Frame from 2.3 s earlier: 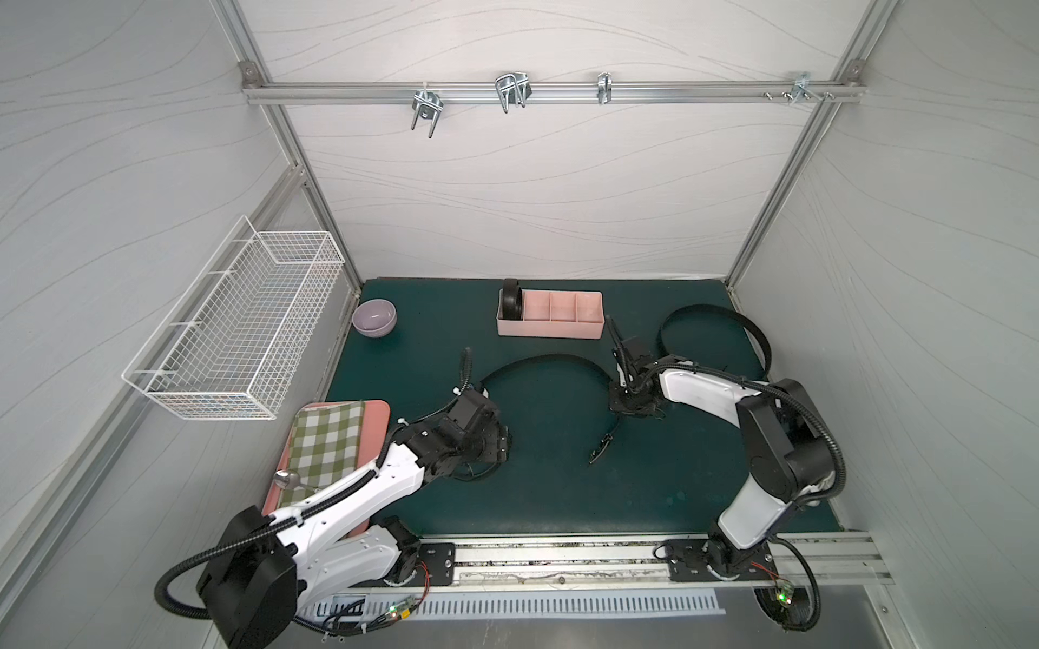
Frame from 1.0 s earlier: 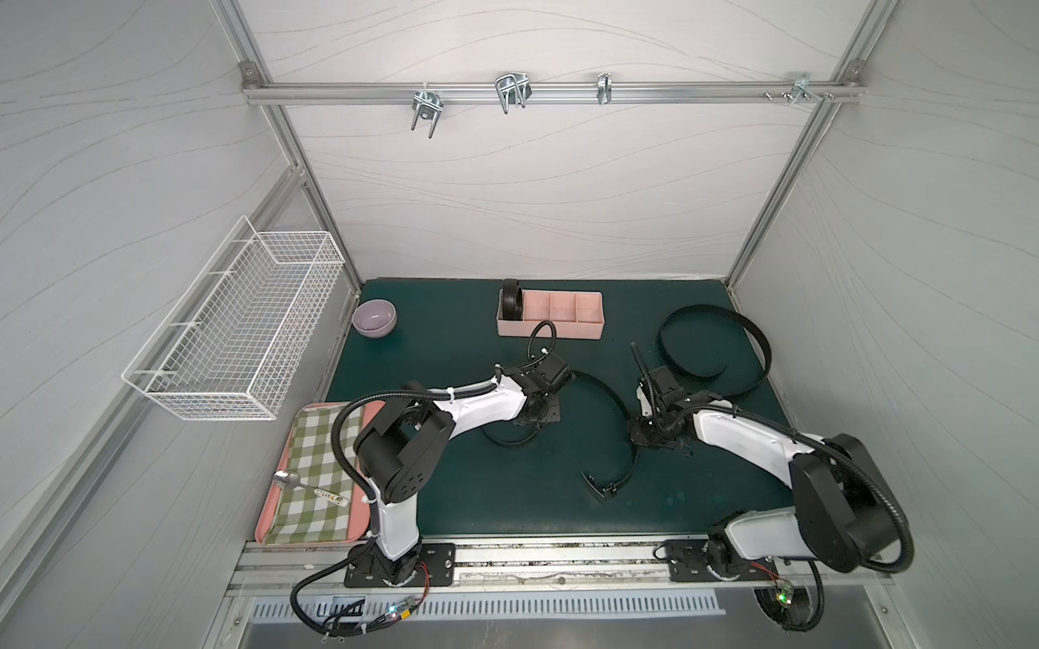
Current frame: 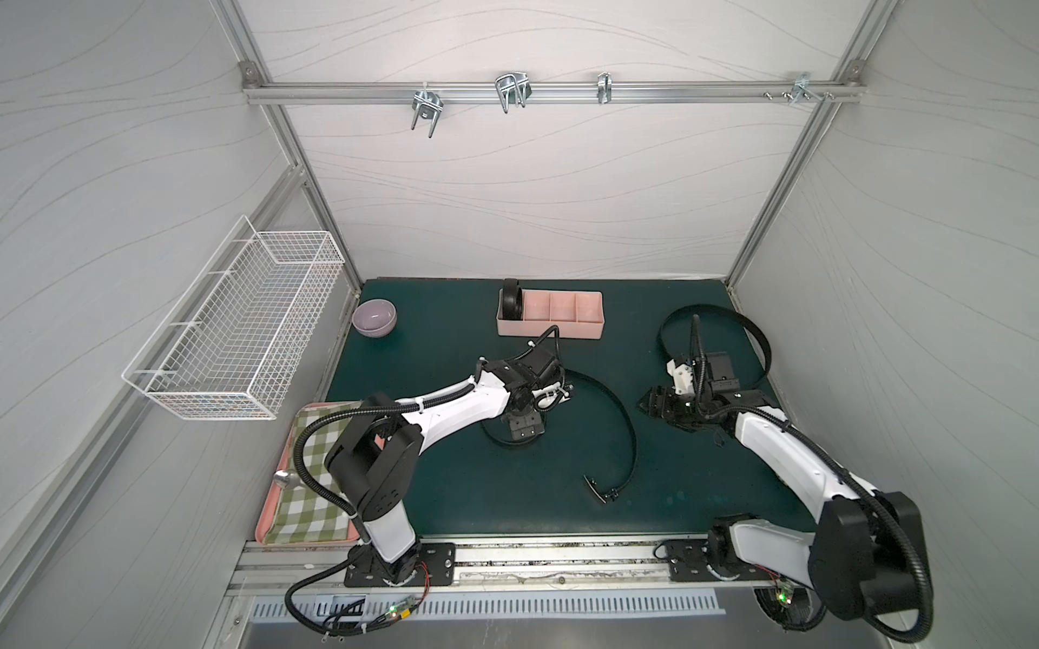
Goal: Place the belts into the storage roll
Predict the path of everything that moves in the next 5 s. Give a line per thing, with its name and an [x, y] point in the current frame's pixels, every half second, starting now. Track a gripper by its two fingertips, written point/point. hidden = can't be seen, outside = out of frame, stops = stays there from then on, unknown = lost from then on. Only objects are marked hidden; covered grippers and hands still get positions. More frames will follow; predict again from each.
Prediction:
black belt with metal buckle: [567, 425] [567, 425] [567, 425] [567, 425] [568, 426] [569, 427] [572, 430] [578, 434] [565, 435] [548, 436] [549, 440]
left gripper: [531, 440]/[521, 441] [536, 433]/[526, 433] [544, 423]/[534, 423] [541, 432]/[531, 433] [543, 425]/[534, 427] [546, 419]/[537, 420] [549, 415]/[540, 417] [550, 410]/[542, 413] [545, 399]/[537, 398] stops
right gripper: [638, 402]/[643, 412] [634, 404]/[640, 414] [630, 404]/[636, 414] [615, 393]/[622, 407] [614, 391]/[621, 406] [612, 390]/[621, 404] [612, 389]/[622, 402] [615, 400]/[625, 412] [598, 420]/[608, 433] [580, 417]/[587, 432] [577, 410]/[583, 427]

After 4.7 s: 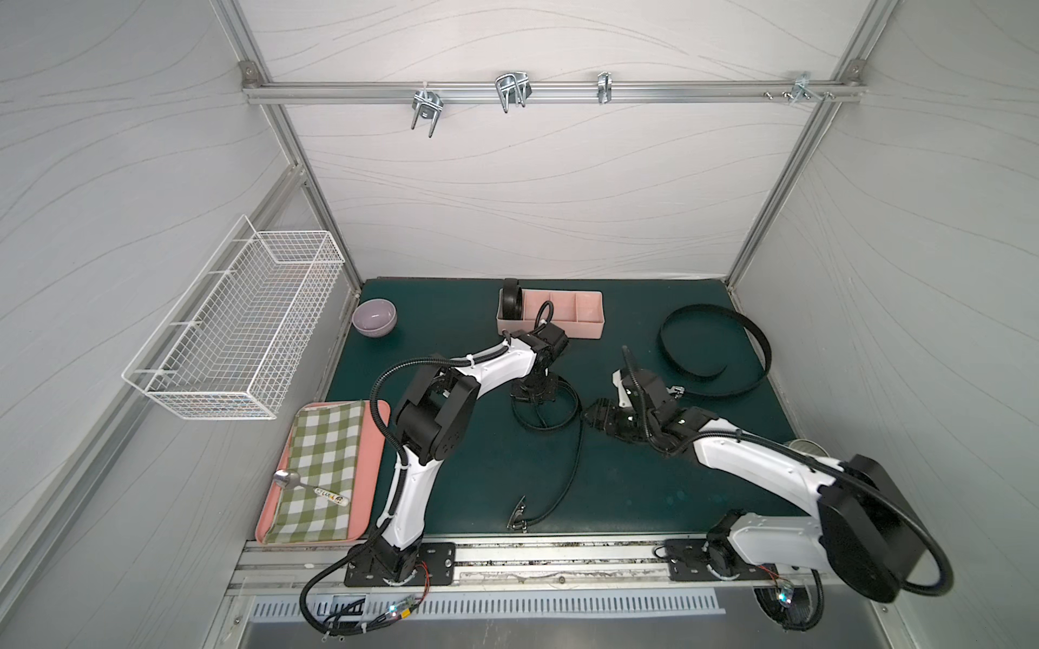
left gripper: [537, 402]/[529, 401] [542, 401]/[534, 399] [544, 402]/[536, 401] [542, 402]/[534, 401] [539, 404]/[531, 403] [539, 400]/[534, 406] [544, 439]/[534, 454] [558, 515]/[537, 525] [551, 505]/[538, 512] [516, 466]/[506, 471] [490, 416]/[482, 417]
right gripper: [584, 412]/[589, 427] [571, 409]/[578, 427] [558, 415]/[568, 432] [555, 415]/[565, 431] [554, 417]/[564, 431] [559, 417]/[568, 431] [568, 414]/[576, 425] [571, 412]/[580, 423] [576, 416]/[584, 427] [577, 434]/[585, 446] [573, 458]/[581, 470]

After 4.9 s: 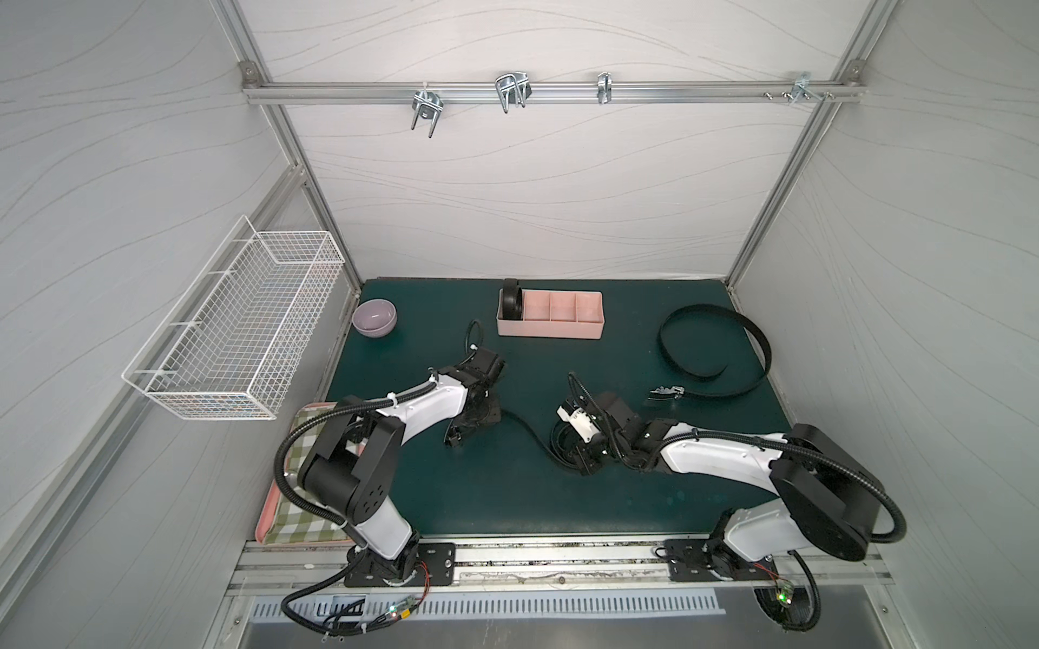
black belt with metal buckle: [532, 441] [529, 440] [539, 444] [548, 449] [555, 450] [558, 435] stops
left gripper: [485, 423]/[477, 425] [500, 401]/[489, 401] [506, 416]/[496, 416] [513, 432]/[504, 431] [517, 441]/[509, 439] [532, 405]/[524, 402] [543, 387]/[535, 384] [550, 381]/[542, 377] [557, 381]/[543, 376] [550, 406]/[527, 402] [539, 427]/[518, 428]
right gripper: [573, 458]/[581, 469] [573, 459]/[581, 471] [577, 461]/[585, 473] [580, 464]/[588, 475] [583, 465]/[591, 476] [579, 465]/[587, 476] [561, 469]/[569, 480] [554, 477]/[562, 488] [567, 484]/[575, 496] stops

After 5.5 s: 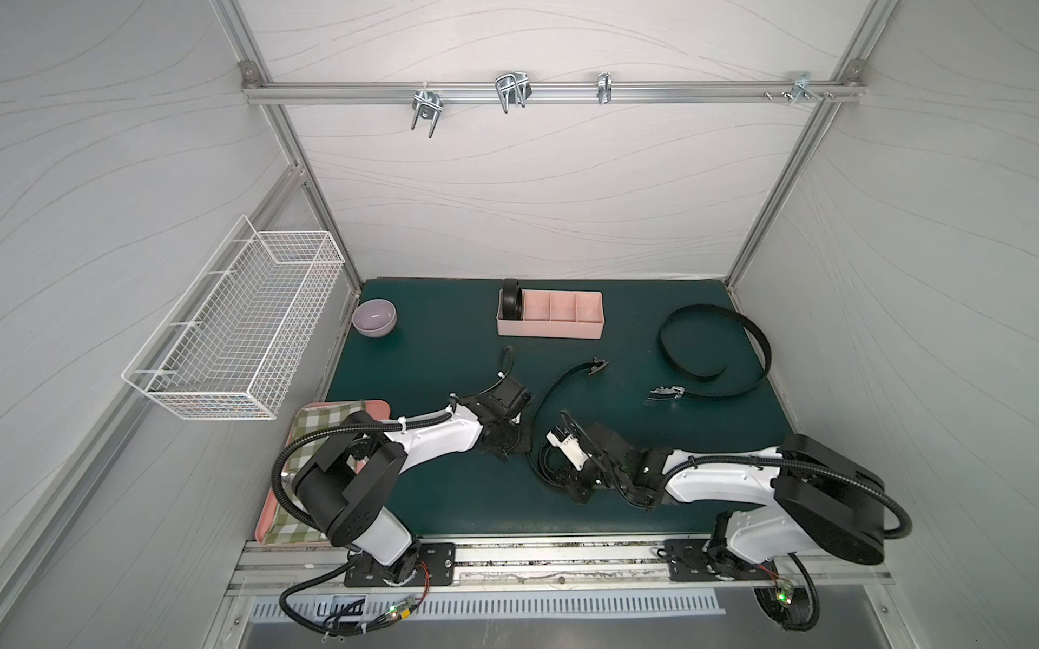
left gripper: [529, 448]/[508, 454] [518, 410]/[495, 415] [538, 402]/[516, 402] [548, 395]/[537, 404] [514, 419]/[508, 432] [517, 447]/[513, 463] [530, 462]/[524, 477] [530, 468]/[523, 481] [527, 474]/[519, 484] [523, 479]/[515, 488] [510, 486]/[502, 490]
right gripper: [570, 487]/[578, 498] [549, 480]/[557, 492] [554, 491]/[563, 502] [557, 499]/[568, 513] [557, 500]/[568, 514] [557, 500]/[568, 514] [559, 500]/[571, 514] [564, 492]/[577, 509] [568, 483]/[584, 502] [572, 474]/[591, 495] [568, 414]/[580, 430]

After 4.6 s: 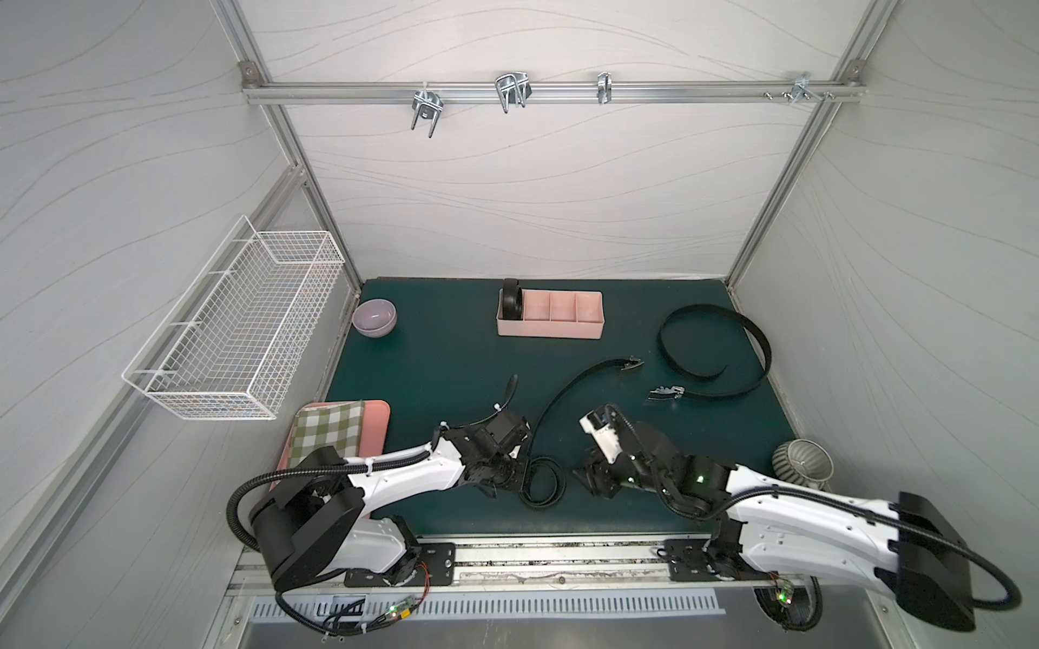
black belt with metal buckle: [565, 435] [556, 437] [551, 438] [549, 435] [546, 431] [545, 428] [543, 425] [545, 423] [550, 429] [537, 434] [530, 436]
left gripper: [523, 480]/[515, 488] [507, 487]/[498, 490] [502, 488]/[494, 490] [499, 483]/[491, 484] [495, 476]/[487, 477] [494, 470]/[485, 470] [493, 465]/[485, 465] [494, 453]/[486, 453] [507, 422]/[499, 422] [512, 420]/[504, 420] [515, 418]/[507, 418]
right gripper: [573, 472]/[593, 493] [564, 402]/[574, 415] [559, 392]/[568, 402] [565, 385]/[575, 395] [573, 375]/[583, 385] [577, 372]/[587, 381] [581, 372]/[591, 381] [589, 390]/[599, 399] [584, 446]/[592, 455] [571, 414]/[579, 422] [562, 394]/[570, 403]

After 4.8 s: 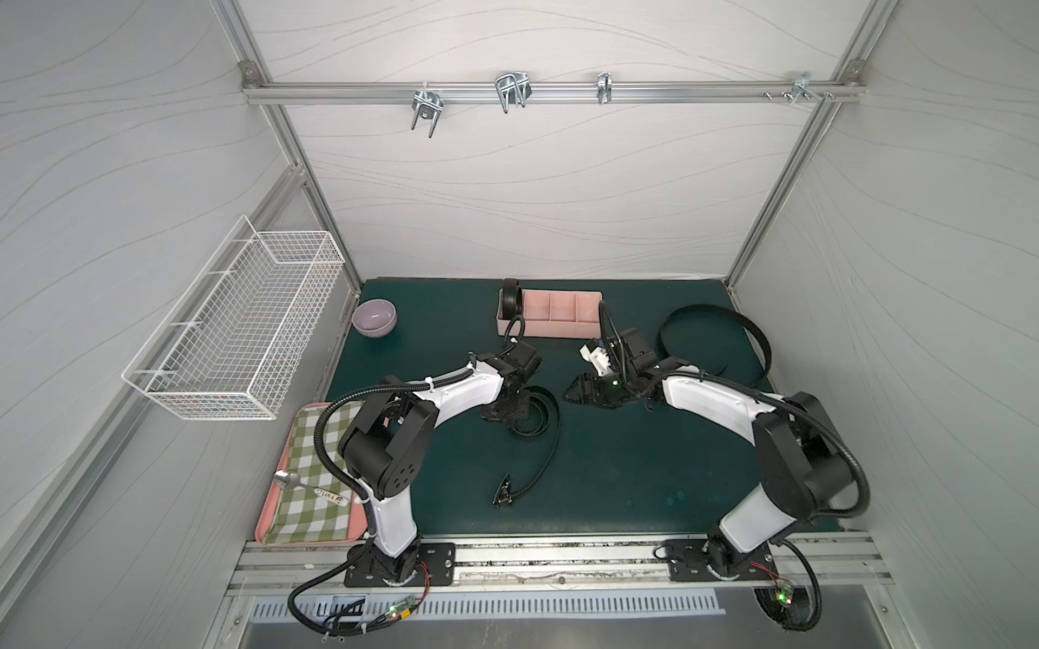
black belt with metal buckle: [529, 436] [531, 436] [532, 436] [532, 436] [537, 436] [543, 436] [547, 435] [555, 427] [555, 428] [529, 448] [523, 445]
right gripper: [563, 394]/[571, 402] [559, 394]/[567, 405] [556, 394]/[564, 407] [557, 394]/[565, 406] [565, 395]/[573, 406] [573, 396]/[582, 405] [580, 396]/[588, 404] [597, 391]/[606, 399] [597, 402]/[606, 410] [562, 440]/[570, 449] [589, 406]/[606, 422]

